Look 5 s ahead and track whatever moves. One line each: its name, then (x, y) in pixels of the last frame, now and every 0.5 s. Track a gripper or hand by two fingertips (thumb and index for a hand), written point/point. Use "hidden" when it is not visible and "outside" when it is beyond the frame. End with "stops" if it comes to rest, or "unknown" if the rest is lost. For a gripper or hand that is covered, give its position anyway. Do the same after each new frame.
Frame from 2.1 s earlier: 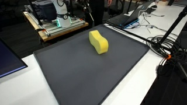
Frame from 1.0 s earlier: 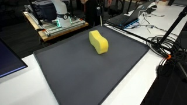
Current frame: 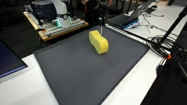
thin wooden stick: (101, 31) (101, 33) (101, 35) (101, 37) (100, 38) (100, 39) (99, 39) (99, 39) (100, 38) (101, 37) (102, 36)
robot gripper: (100, 25)/(103, 25) (100, 26)/(104, 27) (100, 29)/(103, 29) (99, 31)/(103, 32) (99, 32)/(103, 33) (99, 33)/(102, 34) (98, 34)/(102, 34) (98, 34)/(101, 34) (99, 33)/(103, 33) (100, 32)/(104, 32) (101, 30)/(105, 31)

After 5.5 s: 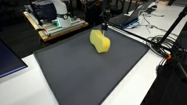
thin wooden stick: (103, 35) (104, 34) (105, 32) (107, 30) (107, 29) (108, 29) (110, 30) (113, 31) (116, 32) (118, 33) (116, 31)
robot gripper: (102, 29)/(106, 30) (103, 28)/(107, 28) (104, 26)/(108, 26) (106, 24)/(110, 24) (107, 23)/(110, 24) (107, 23)/(111, 24) (110, 24)/(113, 25) (114, 25)/(117, 26) (118, 26)/(121, 27) (120, 26)/(123, 27) (117, 25)/(121, 26)

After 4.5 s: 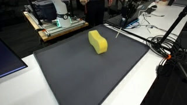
thin wooden stick: (118, 33) (116, 31) (110, 29) (103, 26) (98, 25) (93, 25) (89, 26) (87, 30) (85, 28) (83, 29) (85, 25)
robot gripper: (120, 26)/(124, 27) (117, 25)/(121, 26) (110, 22)/(114, 23) (104, 19)/(107, 20) (97, 20)/(100, 20) (91, 21)/(94, 20) (86, 22)/(89, 21) (83, 25)/(86, 24) (82, 25)/(85, 24) (79, 26)/(82, 25) (82, 21)/(85, 20)

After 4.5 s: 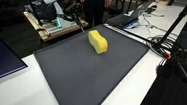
thin wooden stick: (82, 30) (85, 25) (88, 21) (90, 16) (93, 15) (95, 15) (102, 16) (107, 17) (110, 19) (109, 18) (103, 19)
robot gripper: (79, 27)/(82, 25) (82, 21)/(85, 20) (85, 16)/(88, 15) (88, 11)/(91, 11) (91, 10)/(95, 10) (94, 10)/(97, 10) (101, 10)/(104, 11) (106, 12)/(109, 12) (110, 13)/(113, 14) (108, 12)/(112, 13) (101, 13)/(105, 13)

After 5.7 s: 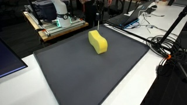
thin wooden stick: (98, 25) (97, 29) (97, 32) (97, 33) (97, 34) (97, 34) (97, 35) stops
robot gripper: (97, 20)/(100, 20) (96, 24)/(99, 24) (96, 27)/(99, 27) (96, 28)/(99, 28) (95, 29)/(99, 29) (95, 29)/(99, 30) (95, 30)/(99, 30) (95, 30)/(99, 31) stops
hand on the left: (85, 1)/(83, 3) (89, 2)/(86, 3) outside outside outside outside outside outside outside outside outside

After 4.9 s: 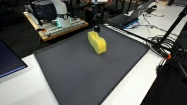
thin wooden stick: (96, 36) (96, 37) (96, 37) (96, 36) (97, 36) (98, 35) (99, 34) (100, 33) (101, 32) (102, 30) (103, 27)
robot gripper: (95, 31)/(99, 32) (95, 32)/(99, 32) (95, 32)/(98, 33) (95, 31)/(99, 32) (96, 31)/(100, 31) (97, 30)/(100, 31) (98, 29)/(101, 30) (99, 28)/(102, 28) (100, 27)/(103, 27) (101, 25)/(104, 25) (103, 21)/(106, 22)

